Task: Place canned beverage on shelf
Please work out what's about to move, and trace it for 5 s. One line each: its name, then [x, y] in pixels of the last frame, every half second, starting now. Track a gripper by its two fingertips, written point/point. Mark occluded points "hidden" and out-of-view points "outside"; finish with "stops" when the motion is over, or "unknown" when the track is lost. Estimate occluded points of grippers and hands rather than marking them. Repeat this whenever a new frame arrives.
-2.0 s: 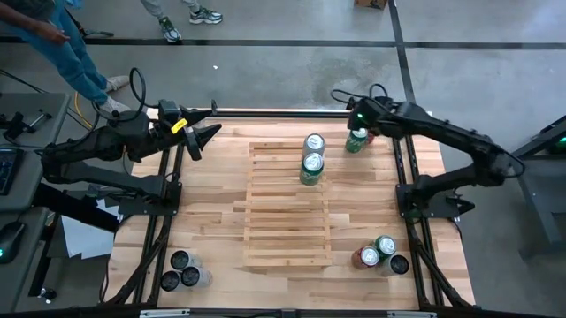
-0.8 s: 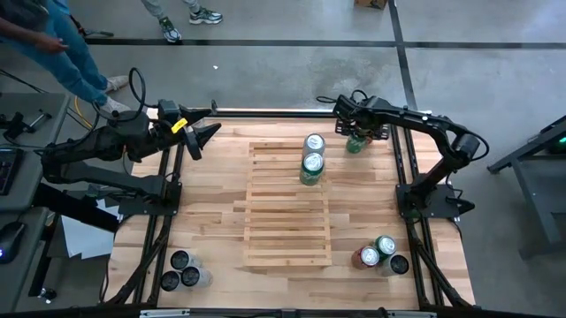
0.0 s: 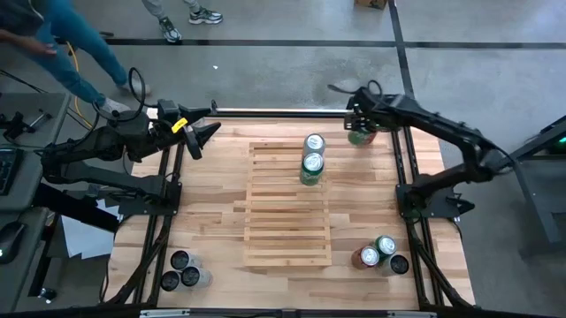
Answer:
green Sprite can: [359, 133] [347, 94] [304, 123] [282, 160] [280, 170] [278, 173] [278, 175] [282, 174] stops
robot's left gripper: [211, 109]/[221, 122] [210, 108]/[220, 120] [236, 122]/[239, 139] [265, 145]/[265, 165] [273, 165]/[272, 182] [273, 170]/[271, 187] [252, 160]/[253, 177] [248, 154]/[250, 170] stops
robot's right gripper: [357, 123]/[372, 124] [355, 88]/[368, 86] [310, 123]/[320, 111] [284, 164]/[291, 149] [281, 168]/[287, 153] [279, 168]/[285, 153] [275, 174]/[281, 157] [278, 178]/[282, 160] stops

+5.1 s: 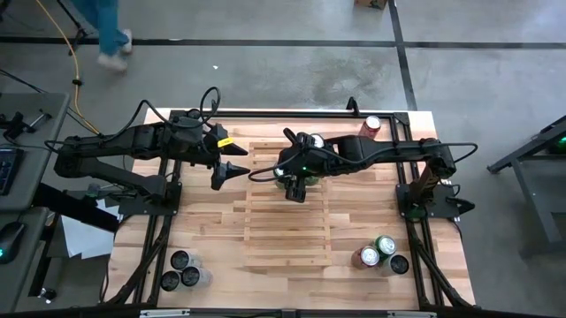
robot's left gripper: [248, 154]/[250, 170] [248, 154]/[250, 170] [242, 149]/[244, 165] [235, 133]/[237, 150] [234, 124]/[238, 141] [234, 123]/[238, 139] stops
robot's right gripper: [279, 179]/[283, 159] [279, 182]/[284, 156] [282, 170]/[288, 143] [314, 149]/[322, 121] [346, 134]/[356, 108] [345, 137]/[358, 116] [375, 120]/[400, 114] [369, 112]/[391, 118] [364, 117]/[385, 120] [362, 124]/[380, 126] [366, 117]/[382, 117]

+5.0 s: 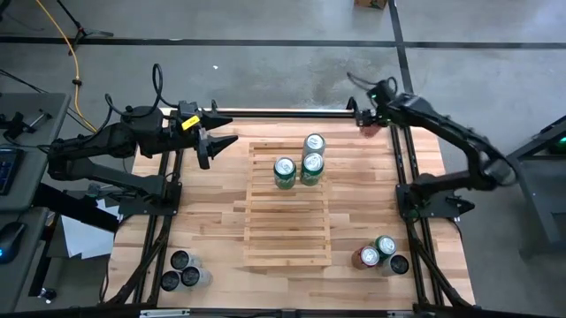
red Coca-Cola can: [371, 123] [364, 95] [310, 119] [291, 155] [281, 173] [279, 180] [279, 180] [264, 174] [261, 153] [272, 155] [276, 157]
robot's left gripper: [233, 120]/[238, 136] [230, 114]/[237, 129] [240, 119]/[245, 135] [263, 138]/[263, 158] [271, 156]/[271, 178] [278, 178]/[275, 201] [276, 181]/[274, 198] [261, 170]/[261, 189] [266, 151]/[267, 169] [275, 152]/[278, 170] [275, 151]/[279, 173]
robot's right gripper: [366, 117]/[382, 117] [361, 90]/[374, 86] [310, 120]/[316, 108] [287, 162]/[290, 146] [285, 173]/[287, 156] [280, 183]/[281, 166] [280, 186]/[281, 166] [290, 176]/[290, 150] [275, 164]/[280, 140] [267, 161]/[271, 139] [268, 157]/[270, 142]

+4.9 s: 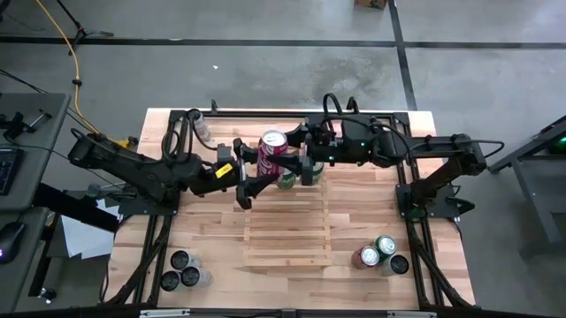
red Coca-Cola can: [272, 155] [288, 161] [313, 194] [311, 197] [312, 195] [313, 193] [315, 189] [316, 187] [315, 188] [319, 191] [322, 192]
robot's left gripper: [275, 152]/[279, 172] [253, 143]/[256, 166] [226, 127]/[226, 146] [222, 121]/[225, 139] stops
robot's right gripper: [268, 157]/[270, 141] [285, 163]/[288, 146] [306, 199]/[310, 182] [306, 202]/[308, 186] [307, 204]/[309, 183] [308, 201]/[310, 180] [309, 197]/[313, 177] [309, 196]/[314, 175] [308, 199]/[312, 178] stops

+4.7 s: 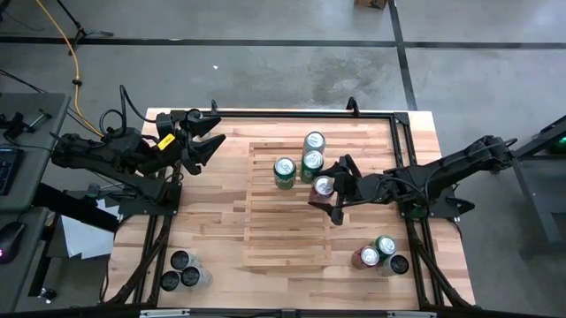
robot's left gripper: [221, 119]/[225, 135] [221, 119]/[225, 136] [221, 119]/[225, 136] [221, 119]/[225, 136] [221, 118]/[225, 136] [221, 118]/[225, 136] [221, 118]/[225, 136] [216, 117]/[220, 135] [216, 117]/[226, 136] [217, 118]/[227, 136] [200, 104]/[217, 109]
robot's right gripper: [307, 201]/[312, 175] [307, 201]/[310, 174] [315, 192]/[317, 163] [346, 200]/[348, 179] [340, 214]/[340, 214] [333, 199]/[333, 199] [326, 195]/[326, 195] [336, 192]/[336, 192] [350, 139]/[350, 139] [340, 126]/[344, 118] [335, 133]/[345, 117]

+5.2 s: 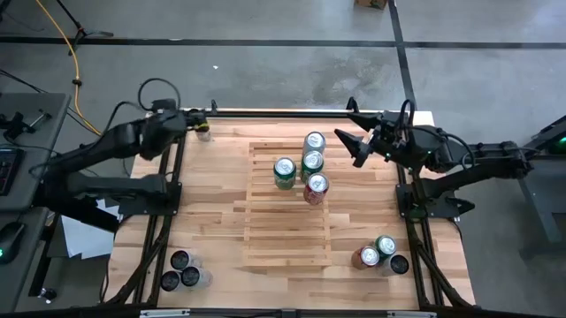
white can with black lid: [199, 125] [199, 125] [199, 125] [199, 125] [199, 125] hidden hidden hidden [259, 208] [268, 196] [273, 176]
robot's left gripper: [184, 111]/[204, 109] [180, 113]/[201, 111] [181, 114]/[202, 111] [184, 117]/[204, 112] [188, 121]/[207, 116] [193, 119]/[206, 117] [200, 89]/[213, 93] [225, 135]/[230, 150] [251, 192]/[249, 210] [262, 179]/[261, 198] [263, 159]/[268, 176]
robot's right gripper: [335, 129]/[346, 114] [328, 132]/[339, 117] [323, 137]/[333, 124] [323, 139]/[332, 125] [323, 139]/[332, 126] [323, 139]/[332, 125] [323, 139]/[332, 126] [323, 139]/[332, 126] [323, 139]/[332, 126] [323, 182]/[319, 160] [291, 184]/[295, 156]

